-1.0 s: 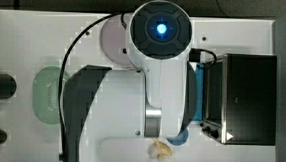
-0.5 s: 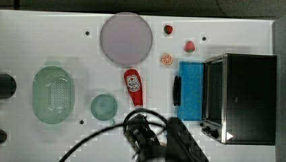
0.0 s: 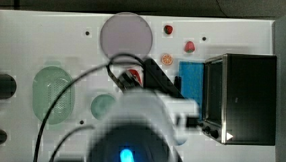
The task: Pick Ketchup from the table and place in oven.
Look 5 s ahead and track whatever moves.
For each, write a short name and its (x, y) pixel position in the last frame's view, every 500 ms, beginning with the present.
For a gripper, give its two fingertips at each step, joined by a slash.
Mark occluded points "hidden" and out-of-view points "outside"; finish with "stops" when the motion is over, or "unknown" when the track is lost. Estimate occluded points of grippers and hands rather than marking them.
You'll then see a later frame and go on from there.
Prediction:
red ketchup bottle: (134, 87) hidden hidden hidden (131, 86) (131, 80) hidden hidden (200, 80) (205, 91) (211, 86)
gripper: (153, 109)/(132, 82) (141, 101)/(122, 91) (142, 88)/(122, 87) (145, 87)/(126, 88) (139, 95)/(122, 97) (137, 87)/(124, 89) (149, 91)/(134, 93) (189, 71)/(172, 75) (200, 87)/(187, 89) (205, 99)/(194, 100) (213, 91)/(201, 92)

